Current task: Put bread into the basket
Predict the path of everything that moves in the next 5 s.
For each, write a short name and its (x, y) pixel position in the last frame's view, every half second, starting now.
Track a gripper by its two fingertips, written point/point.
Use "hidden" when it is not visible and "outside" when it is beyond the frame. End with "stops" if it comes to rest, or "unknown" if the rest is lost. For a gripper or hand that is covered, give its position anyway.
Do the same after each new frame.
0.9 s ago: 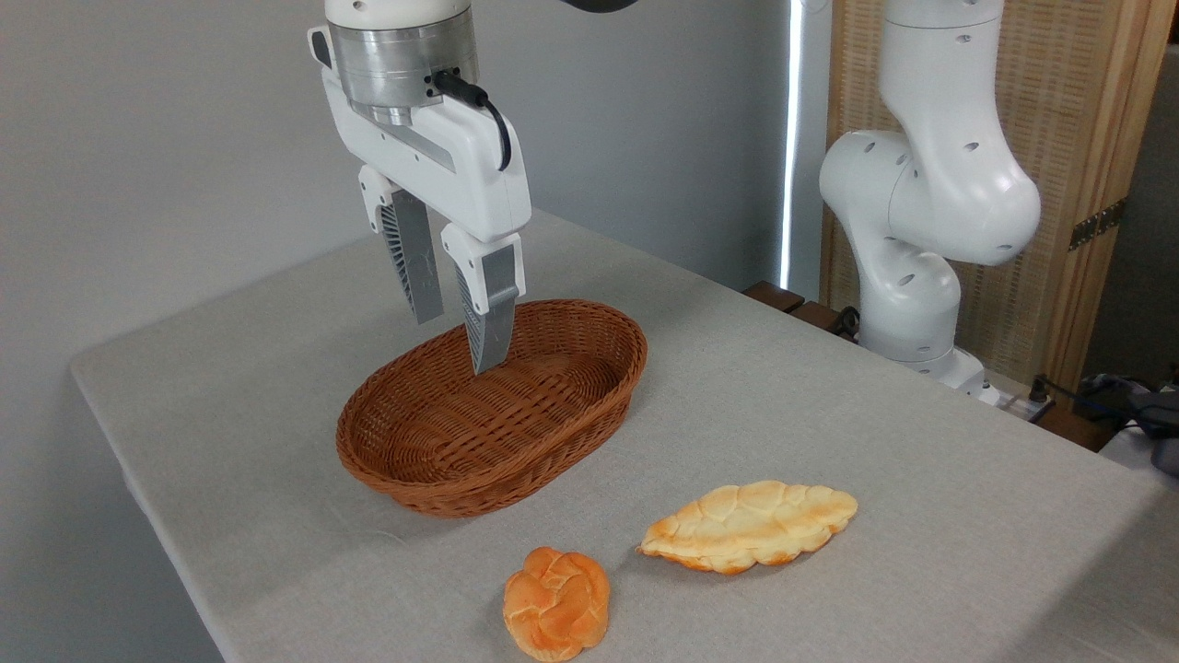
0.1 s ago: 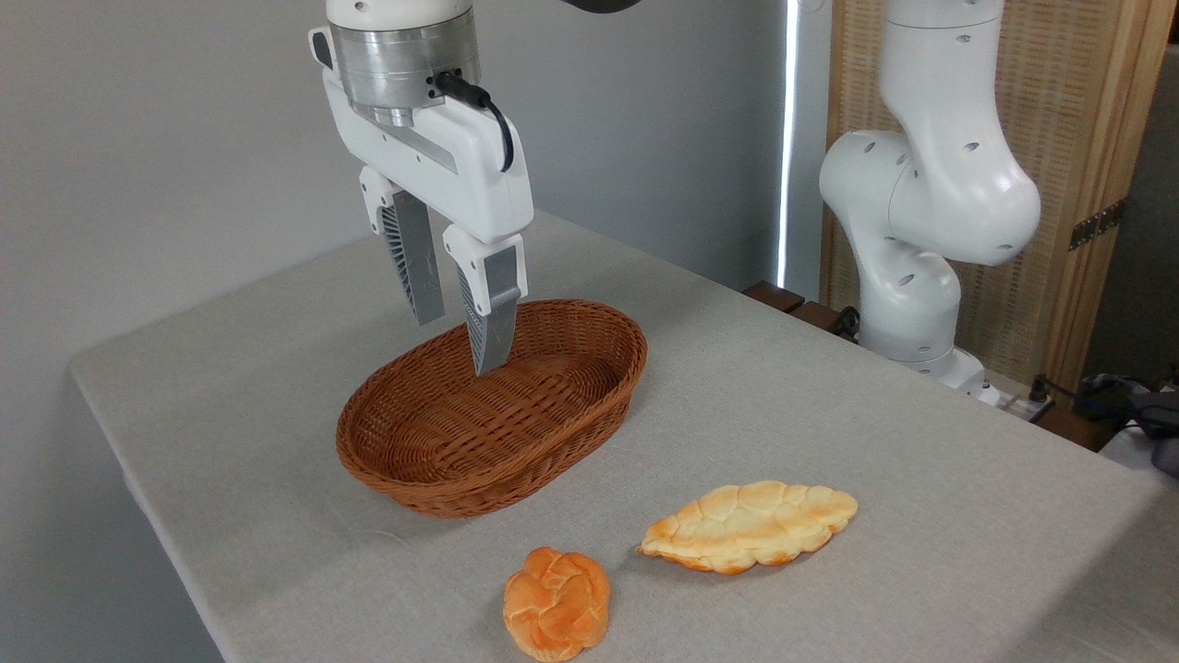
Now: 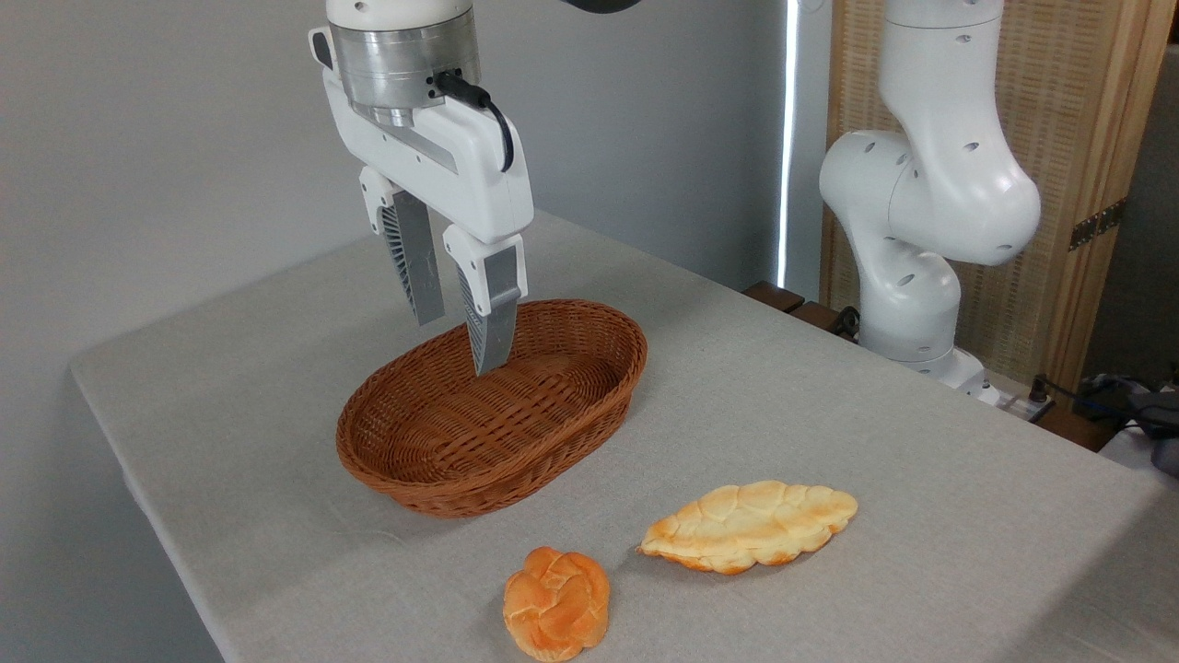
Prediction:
round orange knotted bread roll: (556, 604) (556, 604) (556, 604) (556, 604) (556, 604) (556, 604) (553, 600) (551, 598) (547, 596) (544, 593) (539, 576)
white gripper with grey fingers: (431, 320)/(488, 372) (432, 343)/(490, 395) (441, 413)/(501, 466) (479, 486)/(539, 541) (504, 535)/(565, 593) (528, 565)/(587, 622) (534, 575)/(593, 634) (536, 576)/(594, 632) (535, 575)/(583, 620) (535, 574)/(572, 608) (531, 557)/(560, 581)

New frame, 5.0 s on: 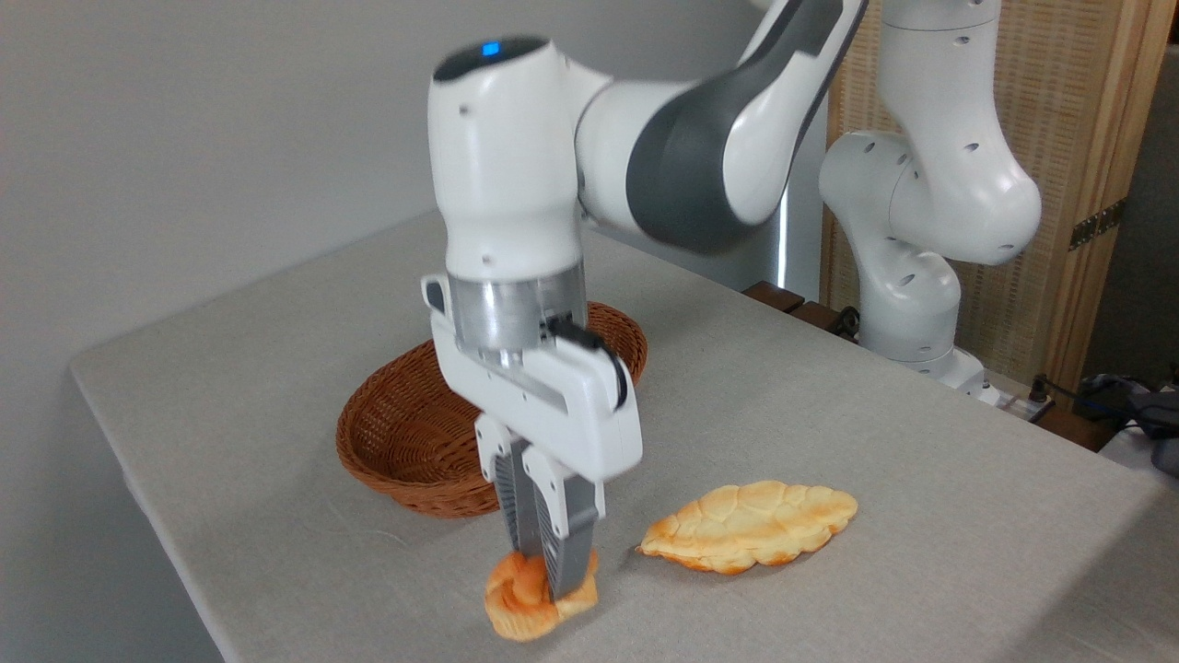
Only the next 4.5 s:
round orange knotted bread roll: (542, 591) (506, 449) (448, 366) (441, 368) (461, 397) (481, 425) (483, 448) stops
white gripper with grey fingers: (534, 573)/(562, 597) (497, 426)/(529, 453) (441, 348)/(466, 372) (428, 348)/(454, 372) (423, 350)/(455, 379) (418, 352)/(457, 387) (416, 348)/(457, 383) (403, 324)/(457, 367) (429, 317)/(497, 363) (426, 317)/(492, 365)

